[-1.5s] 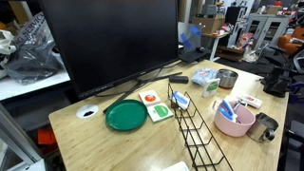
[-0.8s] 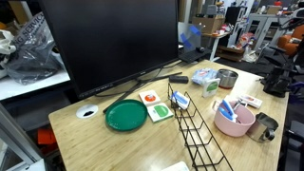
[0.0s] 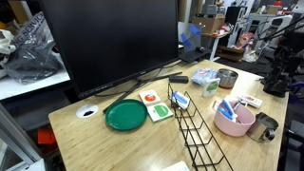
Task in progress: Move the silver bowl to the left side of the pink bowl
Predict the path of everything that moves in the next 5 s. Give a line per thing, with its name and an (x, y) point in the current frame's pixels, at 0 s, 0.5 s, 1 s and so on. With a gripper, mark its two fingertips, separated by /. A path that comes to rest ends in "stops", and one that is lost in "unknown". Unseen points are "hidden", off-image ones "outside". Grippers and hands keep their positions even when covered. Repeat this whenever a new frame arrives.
black robot gripper: (270, 83)/(268, 76) (259, 82)/(257, 75) (248, 81)/(246, 75) (239, 80)/(237, 74) (238, 80)/(236, 74) (237, 81)/(235, 75) (234, 83)/(234, 77) (234, 83)/(233, 77) stops

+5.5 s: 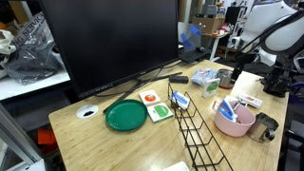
silver bowl with red base: (227, 79) (227, 79) (227, 79) (227, 79) (227, 79) (227, 79) (229, 78) (231, 76) (229, 71) (227, 71) (224, 75)
white and green box: (211, 87) (211, 87) (210, 87) (209, 88) (206, 92) stops
black robot gripper: (232, 84)/(232, 80) (232, 84)/(232, 80) (225, 83)/(226, 79) (218, 82)/(220, 79) (217, 84)/(220, 81) (219, 84)/(221, 82) (221, 82)/(223, 81) (223, 81)/(225, 79) (226, 75)/(226, 73) (227, 76)/(228, 74) (228, 83)/(228, 80)

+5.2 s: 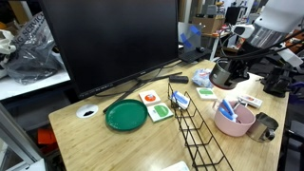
silver bowl with red base: (225, 75) (225, 80) (223, 86) (227, 100) (232, 115) (240, 127) (248, 139) (252, 147) (252, 153) (248, 157) (248, 157)
black robot gripper: (228, 83)/(228, 80) (231, 89)/(230, 86) (232, 98)/(230, 95) (237, 116)/(235, 112) (244, 132)/(243, 128) (251, 146)/(249, 141) (257, 159)/(255, 155) (260, 167)/(258, 162) (260, 169)/(258, 166) (255, 169)/(254, 167) (254, 169)/(252, 163)

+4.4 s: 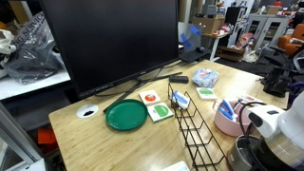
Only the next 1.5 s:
black robot gripper: (256, 169)/(254, 168) (254, 169)/(252, 164) (252, 169)/(251, 160) (251, 169)/(249, 157)

